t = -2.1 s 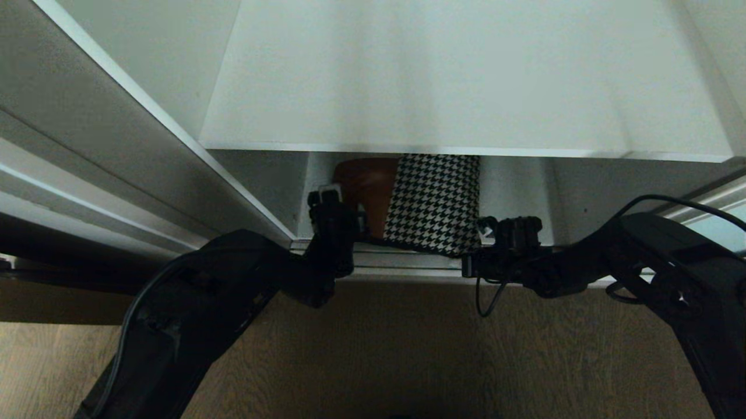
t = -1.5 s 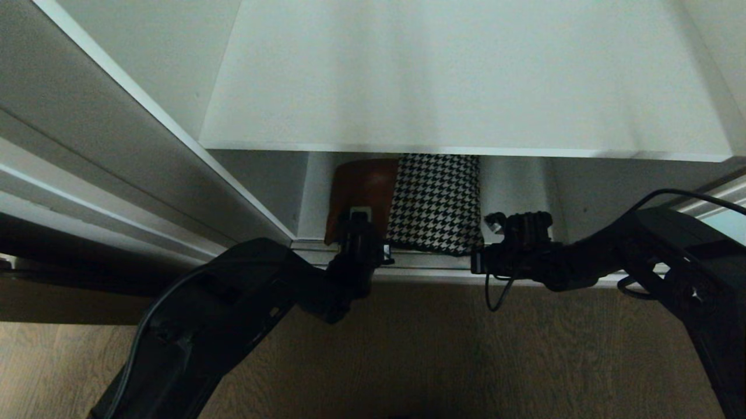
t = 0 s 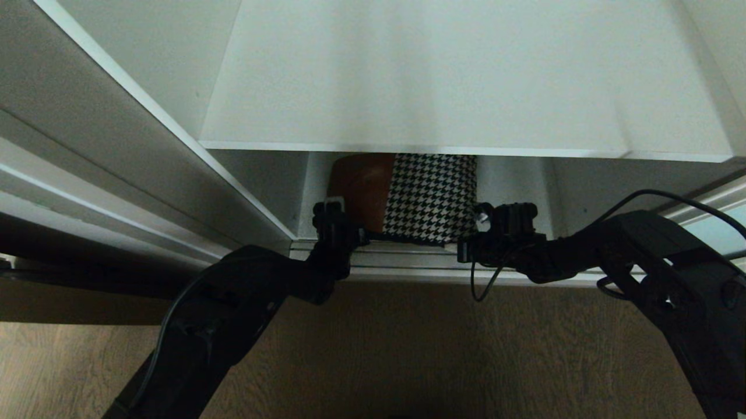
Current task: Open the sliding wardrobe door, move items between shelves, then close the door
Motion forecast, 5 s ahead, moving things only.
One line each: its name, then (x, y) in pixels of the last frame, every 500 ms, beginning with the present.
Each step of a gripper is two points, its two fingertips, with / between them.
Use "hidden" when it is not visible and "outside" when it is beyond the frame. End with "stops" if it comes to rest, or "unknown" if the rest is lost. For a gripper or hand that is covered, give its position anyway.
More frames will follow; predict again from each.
robot's left gripper: (347, 220)/(347, 220) (344, 211)/(344, 211) (347, 223)/(348, 223) (366, 243)/(366, 243) (365, 243)/(365, 243) (355, 230)/(356, 230) (355, 230)/(356, 230) (352, 221)/(352, 221) (363, 240)/(364, 240) (359, 239)/(360, 239) (349, 223)/(349, 223)
robot's right gripper: (444, 244)/(444, 244) (442, 248)/(443, 248) (446, 251)/(447, 251) (451, 248)/(451, 248) (456, 241)/(457, 241) (459, 240)/(459, 240) (459, 244)/(460, 244) (463, 240)/(463, 240) (478, 260)/(479, 260) (493, 281)/(493, 281) (511, 301)/(512, 301)

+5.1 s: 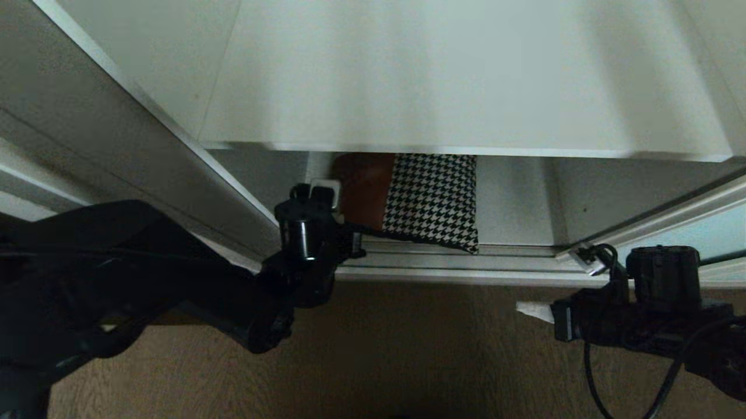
robot's left gripper: (339, 215)/(339, 215) (266, 180)/(267, 180) (117, 216)/(118, 216) outside outside outside outside outside stops
robot's right gripper: (518, 305)/(519, 304) (570, 315)/(570, 314) (661, 361)/(661, 361) (698, 386)/(699, 385) (699, 418)/(699, 418) outside outside outside outside outside outside

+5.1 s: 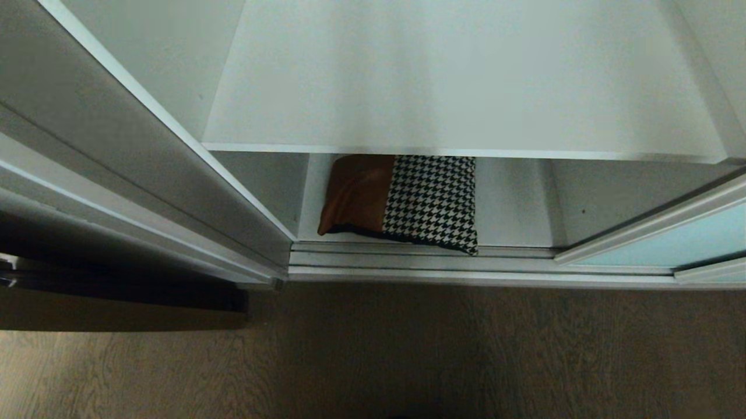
brown and houndstooth cushion: (401, 187) (401, 187) (401, 187) (401, 187) (401, 184) (401, 168) (400, 143) (394, 137) (378, 137) (362, 137) (332, 138)
frosted glass sliding door: (720, 274) (720, 274) (720, 274) (720, 274) (720, 270) (718, 254) (716, 226) (714, 218) (709, 215) (703, 212) (693, 205)

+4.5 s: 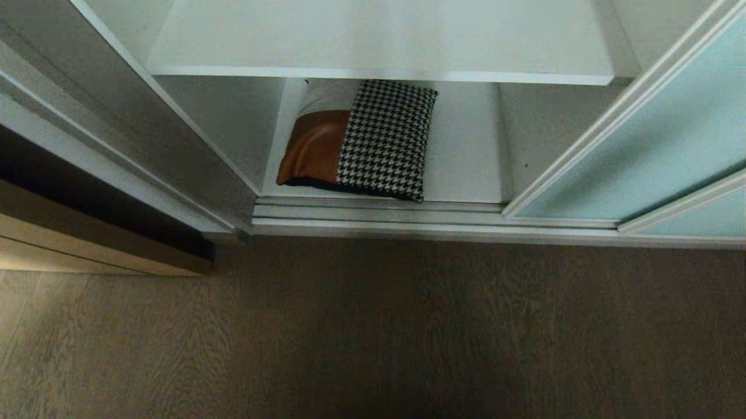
brown and houndstooth cushion: (361, 137) (330, 138) (298, 138) (292, 137) stops
frosted glass sliding door: (703, 212) (692, 204) (681, 197) (679, 194) stops

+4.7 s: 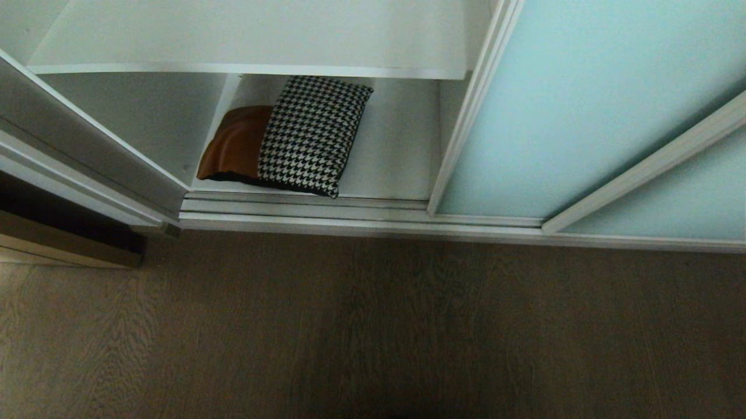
frosted glass sliding door: (677, 190) (677, 190) (677, 190) (677, 190) (677, 190) (679, 190) (680, 189) (674, 180) (667, 166) (657, 152) (646, 142)

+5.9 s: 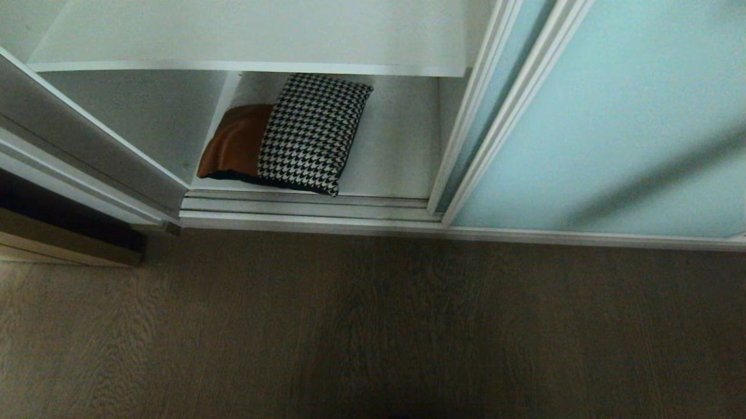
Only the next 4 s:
frosted glass sliding door: (624, 128) (614, 124) (606, 122) (592, 120) (577, 117) (570, 116) stops

